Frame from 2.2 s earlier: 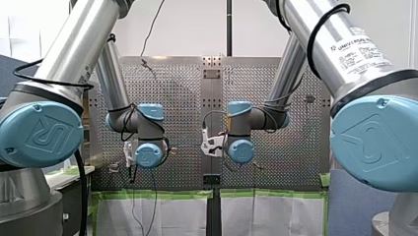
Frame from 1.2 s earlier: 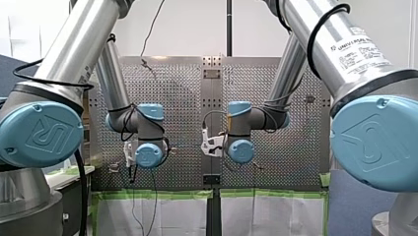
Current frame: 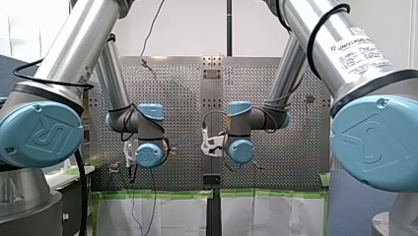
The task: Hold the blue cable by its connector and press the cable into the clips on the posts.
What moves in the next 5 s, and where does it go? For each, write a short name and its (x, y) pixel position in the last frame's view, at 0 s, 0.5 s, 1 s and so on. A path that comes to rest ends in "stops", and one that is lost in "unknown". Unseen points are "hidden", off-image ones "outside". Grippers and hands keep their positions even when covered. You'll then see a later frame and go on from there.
blue cable: (166, 158) (166, 158) (166, 158) (166, 158) (166, 159) (166, 160) (166, 162) (164, 165) (164, 163) (165, 157) (161, 144)
robot's left gripper: (164, 144) (164, 144) (164, 144) (164, 144) (164, 144) (164, 144) (164, 144) (161, 152) (160, 154) (165, 142) (159, 126)
robot's right gripper: (223, 140) (223, 140) (223, 140) (223, 140) (223, 140) (223, 141) (224, 158) (224, 158) (224, 158) (225, 144) (221, 117)

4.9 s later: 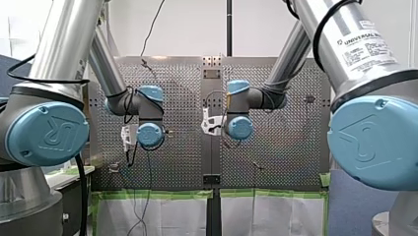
blue cable: (161, 147) (161, 130) (156, 119) (151, 116) (145, 115) (138, 112) (131, 110) stops
robot's left gripper: (159, 130) (161, 104) (154, 78) (149, 77) (144, 75) (136, 70) (126, 61) (129, 62) (130, 63) (128, 61) (129, 66)
robot's right gripper: (222, 123) (216, 91) (212, 80) (206, 72) (196, 66) (188, 63) (185, 62) (187, 61) (190, 61) (191, 60) (192, 64)

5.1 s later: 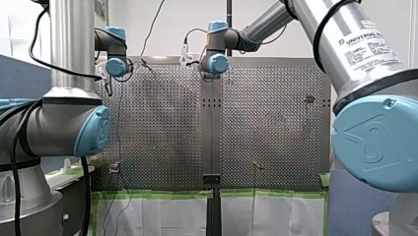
blue cable: (131, 110) (131, 109) (131, 109) (132, 109) (133, 109) (135, 109) (139, 110) (142, 111) stops
robot's left gripper: (129, 66) (132, 68) (132, 66) (132, 67) (132, 68) (131, 73) (133, 77) (134, 69) (136, 62) (138, 63) (138, 59)
robot's right gripper: (193, 63) (201, 65) (204, 66) (203, 67) (205, 68) stops

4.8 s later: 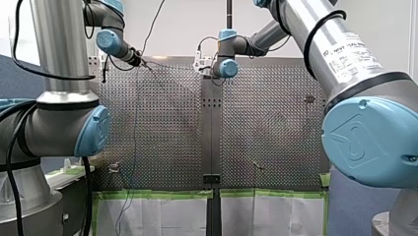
robot's left gripper: (138, 60) (138, 59) (138, 59) (147, 58) (153, 60) (158, 64) (162, 62) (163, 63) stops

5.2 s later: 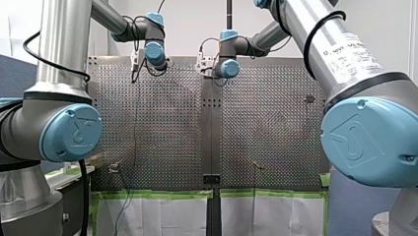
blue cable: (142, 111) (142, 110) (143, 109) (144, 109) (146, 108) (152, 111) (162, 117) (170, 124) (177, 130) (182, 134) (186, 135)
robot's left gripper: (162, 65) (169, 80) (181, 106) (184, 122) (186, 125) (190, 135) (193, 153) (196, 166) (206, 170) (212, 167) (217, 164)
robot's right gripper: (208, 71) (212, 79) (216, 91) (222, 100) (229, 124) (238, 150) (248, 173) (264, 192) (276, 199) (284, 186) (288, 182)

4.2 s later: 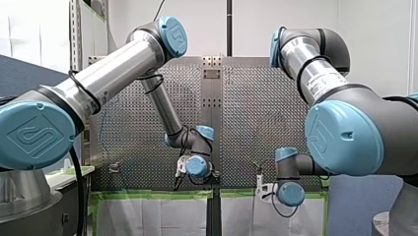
blue cable: (180, 133) (184, 134) (187, 136) (191, 137) (194, 137) (197, 138) (196, 137) (195, 136) stops
robot's left gripper: (210, 170) (214, 166) (220, 162) (226, 170) (230, 165) (237, 169) (239, 173) (241, 167) (241, 166) (241, 169) (240, 181)
robot's right gripper: (279, 193) (284, 183) (293, 180) (298, 178) (298, 175) (309, 174) (309, 169) (309, 167) (309, 164) (307, 163) (311, 166)

